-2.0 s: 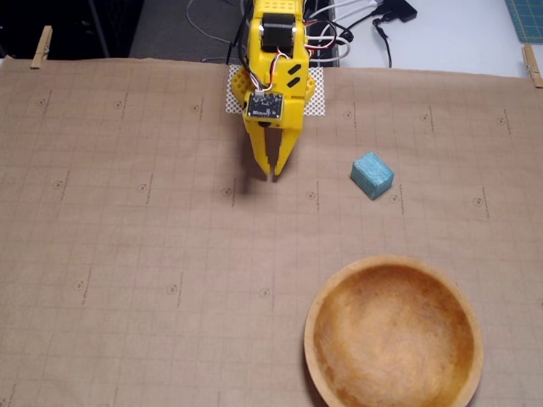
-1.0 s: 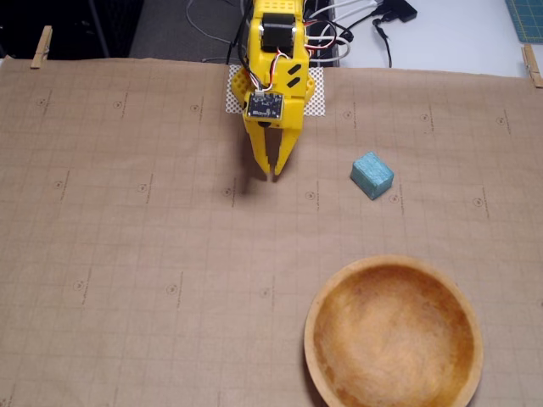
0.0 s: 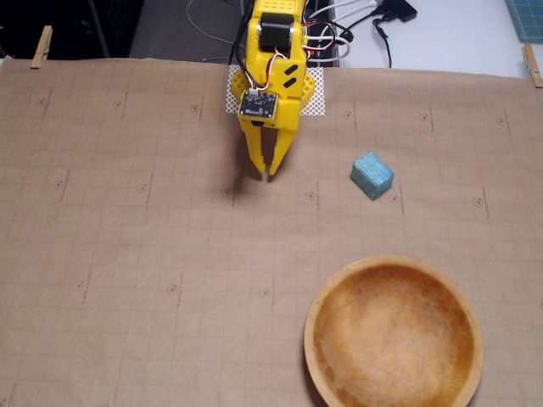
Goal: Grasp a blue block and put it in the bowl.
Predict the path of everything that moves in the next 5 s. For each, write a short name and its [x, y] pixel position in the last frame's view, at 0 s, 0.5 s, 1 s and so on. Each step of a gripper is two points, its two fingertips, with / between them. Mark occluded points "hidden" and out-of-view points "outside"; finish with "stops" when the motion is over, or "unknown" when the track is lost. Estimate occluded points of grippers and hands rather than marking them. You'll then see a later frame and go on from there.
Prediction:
gripper: [269, 175]/[264, 175] [281, 174]/[276, 174] [298, 159]/[292, 159] [345, 147]/[322, 153] [374, 124]/[315, 158] [390, 110]/[335, 154] [389, 139]/[332, 176] [391, 160]/[336, 197] [379, 165]/[326, 201] [376, 165]/[323, 200] [384, 166]/[332, 203]

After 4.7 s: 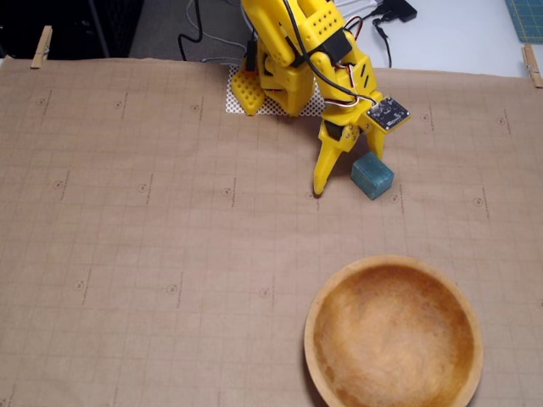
blue block: [372, 176] [373, 175] [375, 175] [390, 175] [405, 175] [413, 178] [393, 194] [385, 225] [398, 275] [410, 313] [411, 341]
gripper: [376, 165]/[323, 200] [385, 167]/[336, 204] [388, 172]/[366, 189] [388, 172]/[373, 183] [399, 175]/[385, 185] [429, 179]/[412, 190] [413, 192]/[392, 201] [388, 236]/[364, 242] [410, 283]/[388, 290] [423, 324]/[401, 331] [420, 345]/[399, 351]

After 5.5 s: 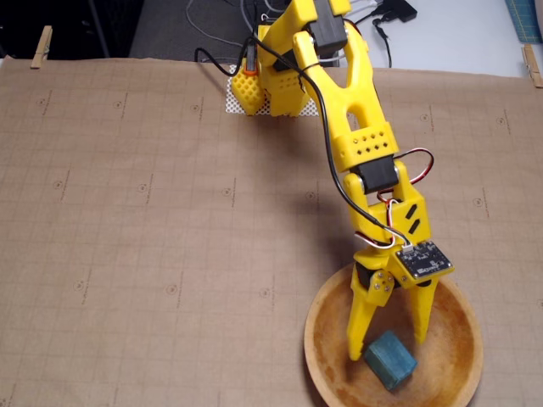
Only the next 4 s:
gripper: [419, 344]/[362, 362] [420, 325]/[351, 347] [412, 242]/[331, 264] [356, 157]/[272, 171] [308, 151]/[269, 153] [298, 163]/[298, 163] [280, 162]/[280, 162] [276, 177]/[276, 177] [276, 174]/[276, 174]

